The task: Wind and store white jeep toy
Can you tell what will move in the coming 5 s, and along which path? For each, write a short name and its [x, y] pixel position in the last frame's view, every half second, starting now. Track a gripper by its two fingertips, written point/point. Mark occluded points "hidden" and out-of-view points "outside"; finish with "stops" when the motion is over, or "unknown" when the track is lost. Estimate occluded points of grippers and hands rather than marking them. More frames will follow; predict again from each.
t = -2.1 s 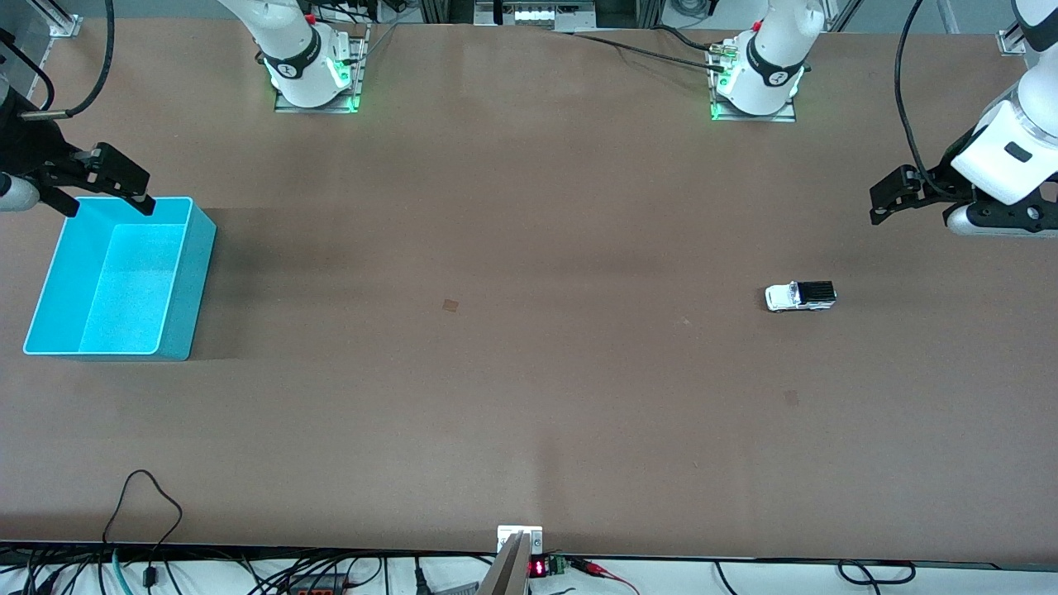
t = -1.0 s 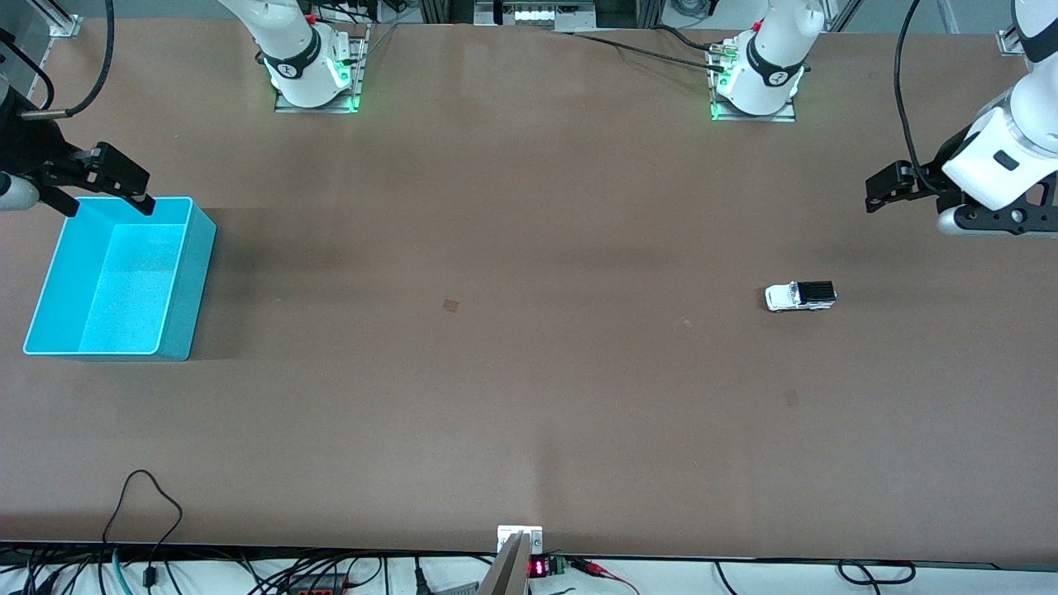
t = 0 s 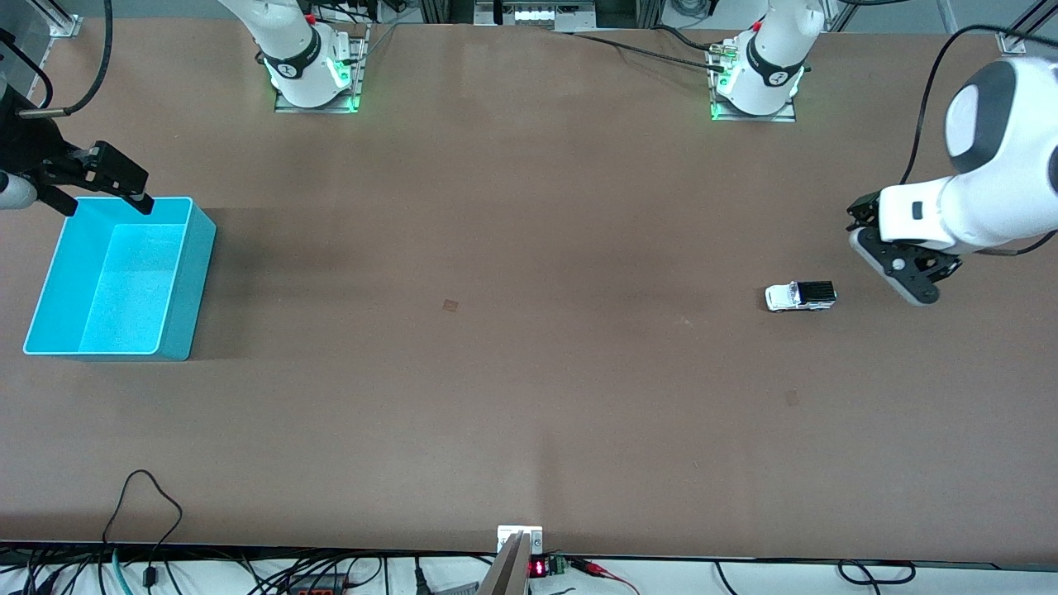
white toy jeep: [800, 296] [800, 296] [800, 296] [801, 297] [802, 299] [806, 299] [816, 299] [854, 299] [900, 299] [925, 298] [908, 294]
right gripper: [850, 231]/[848, 210] [849, 281]/[837, 248] [840, 315]/[828, 279] [824, 319]/[818, 284] [816, 316]/[813, 286] [819, 316]/[817, 288] [831, 316]/[828, 288] [870, 315]/[867, 287] [918, 314]/[914, 286] [942, 315]/[939, 284] [921, 320]/[919, 278]

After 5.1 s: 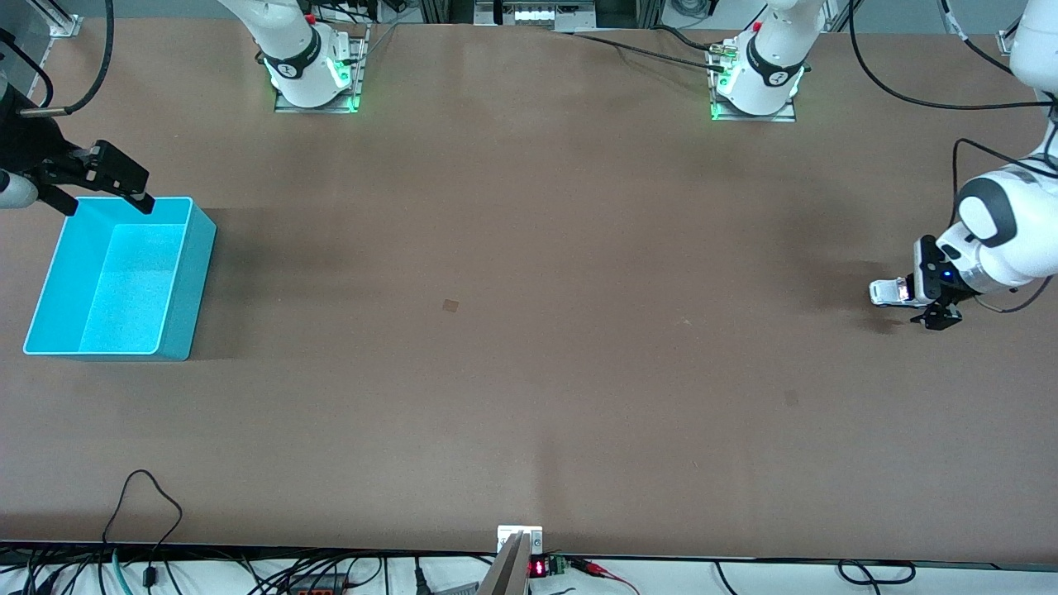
white toy jeep: [904, 293] [839, 290] [730, 284] [586, 275] [428, 266] [269, 256] [237, 255] stops
left gripper: [149, 213]/[152, 202] [149, 213]/[152, 202] [149, 213]/[152, 202] [149, 214]/[152, 202] [148, 216]/[151, 204] [147, 218]/[151, 206] [172, 226]/[174, 213] [199, 230]/[202, 216] [214, 231]/[219, 217] [220, 253]/[232, 228] [229, 268]/[250, 231]
right gripper: [916, 321]/[914, 276] [936, 310]/[928, 260] [930, 292]/[909, 249] [911, 272]/[887, 246] [903, 263]/[888, 243] [894, 253]/[889, 239] [883, 246]/[879, 233] [873, 234]/[869, 223] [870, 221]/[865, 210] stops

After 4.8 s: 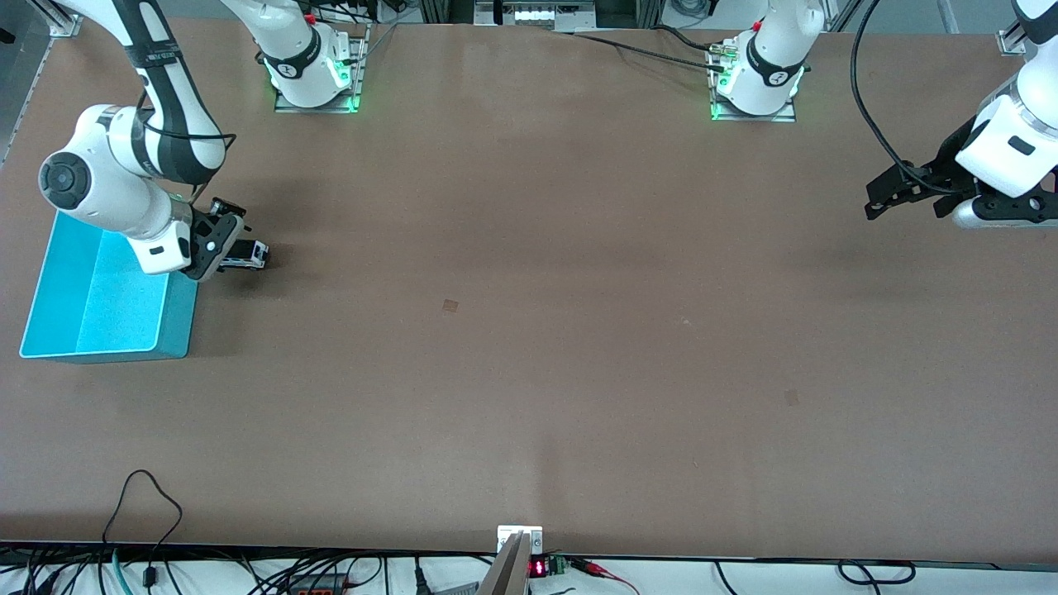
white toy jeep: [236, 255] [236, 255] [236, 255] [236, 272] [236, 289] [210, 308] [159, 299] [132, 271] [123, 252] [134, 255] [146, 257]
left gripper: [230, 266]/[250, 230] [228, 273]/[251, 235] [230, 273]/[243, 241] [227, 287]/[242, 259] [224, 301]/[241, 278] [198, 317]/[217, 294] [151, 311]/[167, 288] [131, 284]/[138, 263] [127, 264]/[127, 245] [135, 266]/[136, 247] [143, 269]/[145, 249]

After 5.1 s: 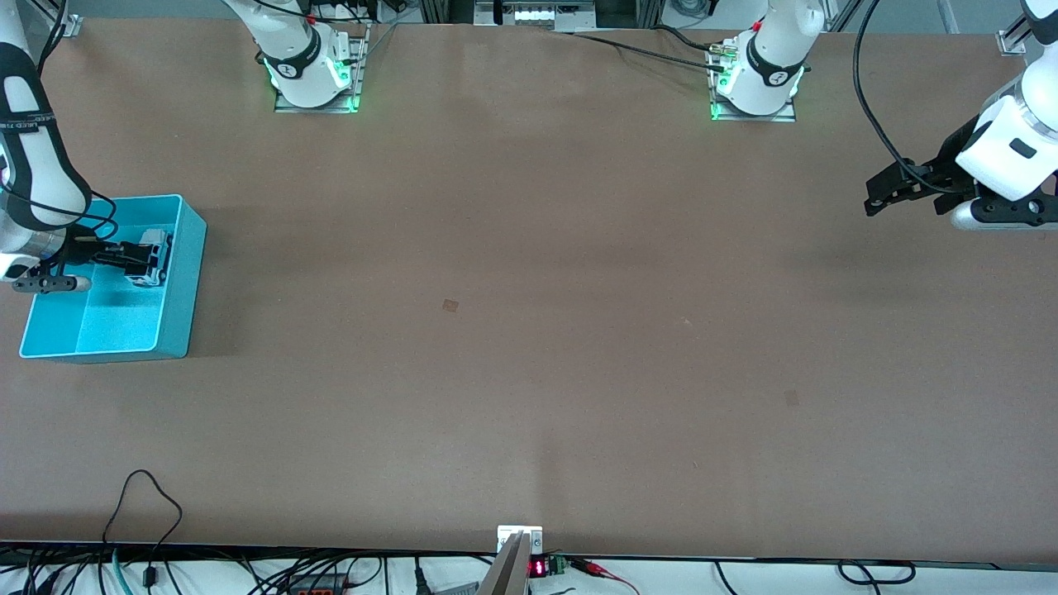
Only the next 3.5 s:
left gripper: [145, 269]/[147, 250] [137, 269]/[141, 251] [119, 265]/[121, 253] [140, 269]/[143, 254] [157, 249]/[161, 235] [174, 228]/[179, 214] [179, 207]/[183, 194] [175, 203]/[180, 190]

